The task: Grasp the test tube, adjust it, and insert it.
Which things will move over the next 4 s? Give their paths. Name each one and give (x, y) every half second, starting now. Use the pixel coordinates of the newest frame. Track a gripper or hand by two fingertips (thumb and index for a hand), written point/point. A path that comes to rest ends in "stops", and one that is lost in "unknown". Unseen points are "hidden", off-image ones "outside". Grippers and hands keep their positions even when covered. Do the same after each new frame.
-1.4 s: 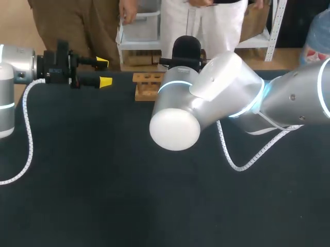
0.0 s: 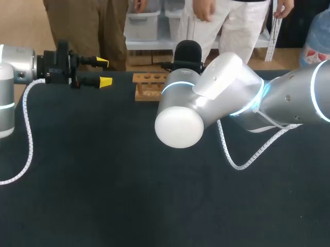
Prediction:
clear test tube: (189, 45) (188, 51) (186, 57) hidden hidden hidden hidden hidden hidden
hand on the left: (136, 9)/(139, 13) (134, 8)/(138, 12) (132, 6)/(136, 11) (129, 7)/(133, 11) (125, 7)/(130, 12) (121, 8)/(127, 13) (127, 6)/(131, 11) stops
middle hand: (213, 13)/(209, 21) (218, 15)/(214, 22) (222, 16)/(219, 23) (222, 16)/(218, 24) (220, 15)/(216, 23) (218, 15)/(213, 23) (216, 17)/(213, 23) (226, 50)/(220, 57) (234, 77)/(226, 85)
hand on the right: (275, 15)/(279, 18) (275, 12)/(279, 18) (275, 8)/(279, 17) (274, 8)/(278, 16) (274, 9)/(277, 15) (273, 10)/(275, 13) (270, 19)/(272, 24) (276, 20)/(278, 24) (280, 21)/(283, 25)
robot's right gripper: (186, 53)/(193, 53) (185, 59)/(192, 59) (185, 64)/(192, 65) (185, 67)/(191, 68) (181, 67)/(192, 68) (175, 61)/(201, 65) (181, 58)/(209, 62) (185, 58)/(213, 62) (175, 58)/(203, 62)

